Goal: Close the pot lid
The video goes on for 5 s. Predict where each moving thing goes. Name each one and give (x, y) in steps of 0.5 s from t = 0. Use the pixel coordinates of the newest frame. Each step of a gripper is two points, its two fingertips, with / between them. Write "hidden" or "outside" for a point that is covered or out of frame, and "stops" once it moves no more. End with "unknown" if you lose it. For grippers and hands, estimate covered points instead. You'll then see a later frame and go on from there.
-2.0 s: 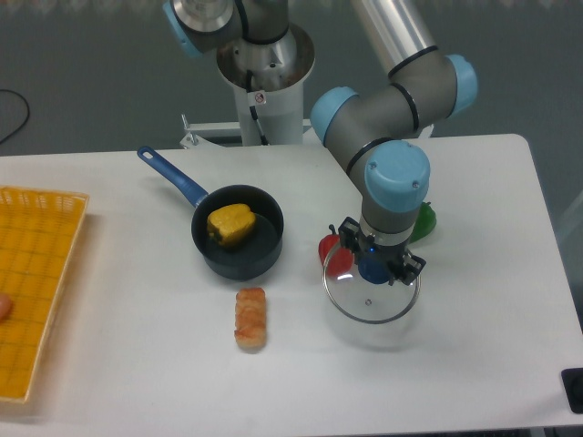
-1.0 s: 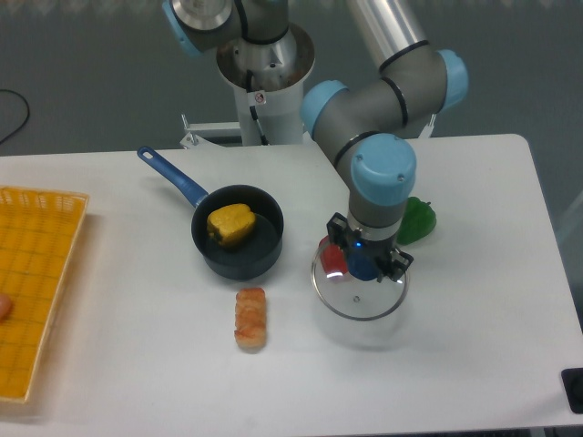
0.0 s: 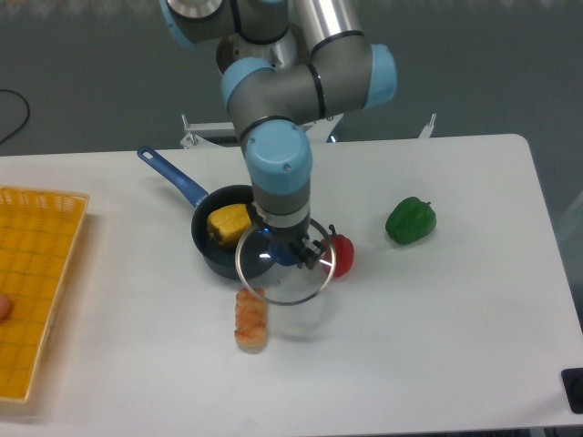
glass pot lid with blue knob: (285, 260) (262, 247) (254, 239) (245, 232) (242, 229) stops
gripper: (298, 262)/(277, 245) (274, 249)/(255, 232) (259, 235)/(241, 218) (255, 233)/(237, 215) (254, 231)/(236, 213) (250, 227)/(233, 209) stops

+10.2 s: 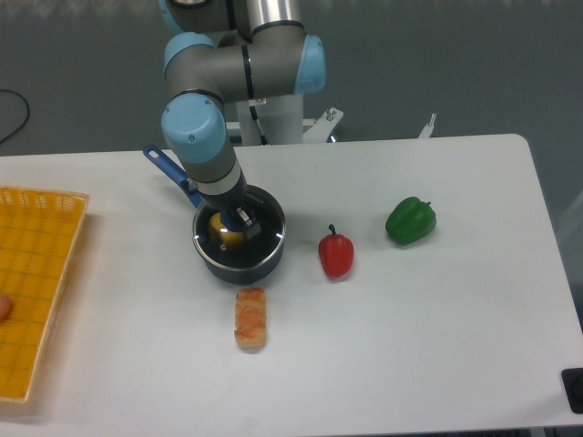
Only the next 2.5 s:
gripper: (248, 231)/(233, 212) (248, 231)/(233, 211) (250, 235)/(228, 206) (257, 240)/(230, 206) (342, 242)/(301, 213) (436, 228)/(393, 197)

